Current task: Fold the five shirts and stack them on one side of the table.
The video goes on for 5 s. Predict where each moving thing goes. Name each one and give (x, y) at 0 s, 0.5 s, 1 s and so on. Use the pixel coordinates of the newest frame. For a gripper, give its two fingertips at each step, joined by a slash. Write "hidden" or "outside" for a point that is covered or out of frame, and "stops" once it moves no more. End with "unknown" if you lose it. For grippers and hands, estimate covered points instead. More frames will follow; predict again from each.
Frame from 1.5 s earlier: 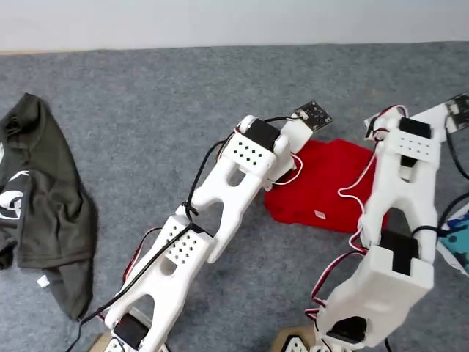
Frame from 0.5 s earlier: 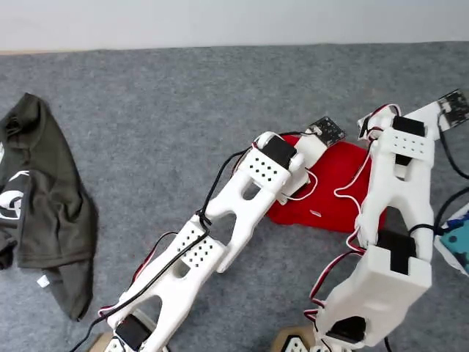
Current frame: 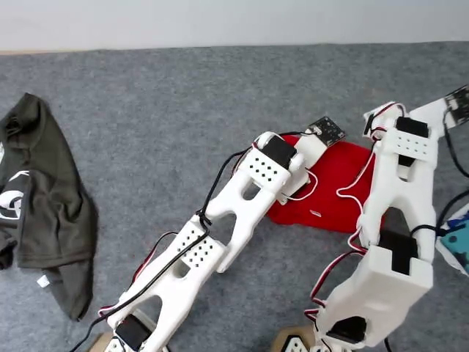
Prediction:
right gripper: (377, 161)/(381, 166) (373, 165)/(377, 170) (369, 169)/(372, 173) (375, 158)/(379, 162) (398, 155)/(401, 160) (390, 160)/(394, 164) (371, 160)/(374, 164) (374, 159)/(378, 164) (378, 158)/(382, 163) (379, 154)/(382, 159) (384, 143)/(388, 148)

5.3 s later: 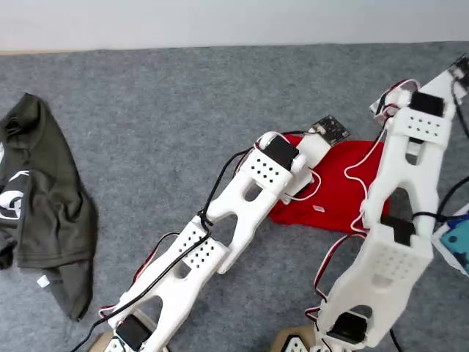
left gripper: (287, 183)/(292, 187) (195, 145)/(201, 147) (110, 116)/(117, 116) (59, 133)/(68, 133) (48, 173)/(57, 172) (49, 176)/(58, 176) stops
right gripper: (388, 139)/(391, 143) (388, 154)/(393, 158) (386, 172)/(392, 175) (375, 191)/(381, 193) (373, 190)/(378, 192) (376, 185)/(382, 187) (386, 186)/(392, 188) (393, 191)/(399, 194) (401, 180)/(407, 182) (388, 170)/(394, 172) (385, 163)/(390, 165)

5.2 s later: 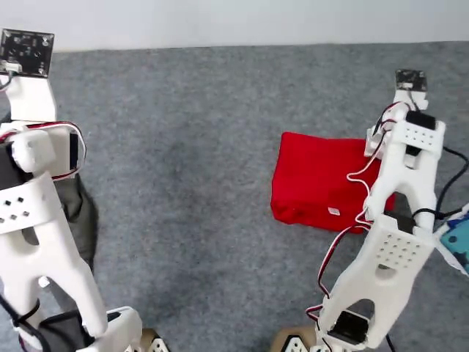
red shirt: (335, 183) (335, 183) (335, 183) (335, 183) (335, 183) (335, 183) (334, 183) (328, 184) (322, 185) stops
right gripper: (383, 161)/(389, 163) (366, 171)/(372, 172) (339, 180)/(345, 180) (338, 175)/(344, 175) (333, 179)/(339, 179) (303, 189)/(309, 189) (310, 189)/(316, 188) (301, 199)/(307, 198) (292, 210)/(298, 208) (295, 184)/(301, 182) (296, 162)/(302, 160)

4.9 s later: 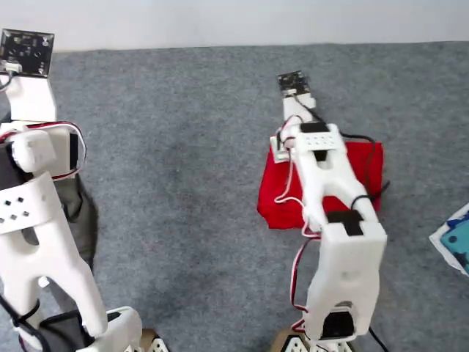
left gripper: (51, 177)/(59, 177) (51, 177)/(59, 177) (52, 178)/(60, 177) (57, 184)/(65, 184) (61, 206)/(70, 207) (65, 226)/(74, 228) (66, 234)/(75, 235) (67, 239)/(76, 241) (64, 245)/(73, 247) (59, 252)/(67, 254) (59, 257)/(67, 258)
right gripper: (298, 163)/(303, 161) (301, 160)/(307, 158) (349, 168)/(355, 168) (372, 176)/(378, 176) (359, 193)/(365, 193) (337, 209)/(343, 209) (317, 207)/(323, 206) (312, 200)/(318, 199) (301, 201)/(307, 200) (294, 210)/(299, 208) (320, 204)/(326, 202)

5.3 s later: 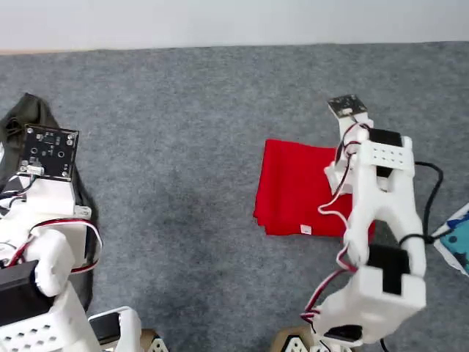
red shirt: (317, 189) (318, 189) (319, 188) (320, 187) (320, 187) (320, 187) (320, 187) (320, 187) (318, 187) (336, 178) (356, 170)
right gripper: (351, 194)/(357, 194) (363, 180)/(368, 179) (368, 166)/(374, 166) (371, 164)/(377, 164) (375, 164)/(386, 164) (374, 169)/(392, 169) (364, 183)/(387, 186) (350, 195)/(380, 199) (333, 200)/(370, 205) (360, 189)/(389, 188) (389, 178)/(412, 171)

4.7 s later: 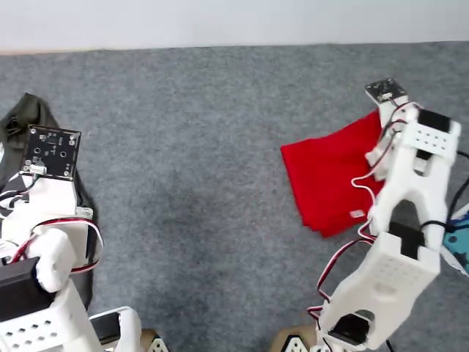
red shirt: (349, 173) (361, 167) (361, 167) (361, 167) (364, 168) (369, 168) (375, 169) (404, 176) (448, 196) (468, 219) (468, 227)
right gripper: (378, 182)/(404, 177) (396, 176)/(417, 167) (381, 162)/(408, 177) (360, 164)/(392, 195) (357, 170)/(387, 203) (367, 171)/(393, 201) (378, 172)/(399, 199) (411, 169)/(423, 185) (440, 168)/(451, 181) outside outside

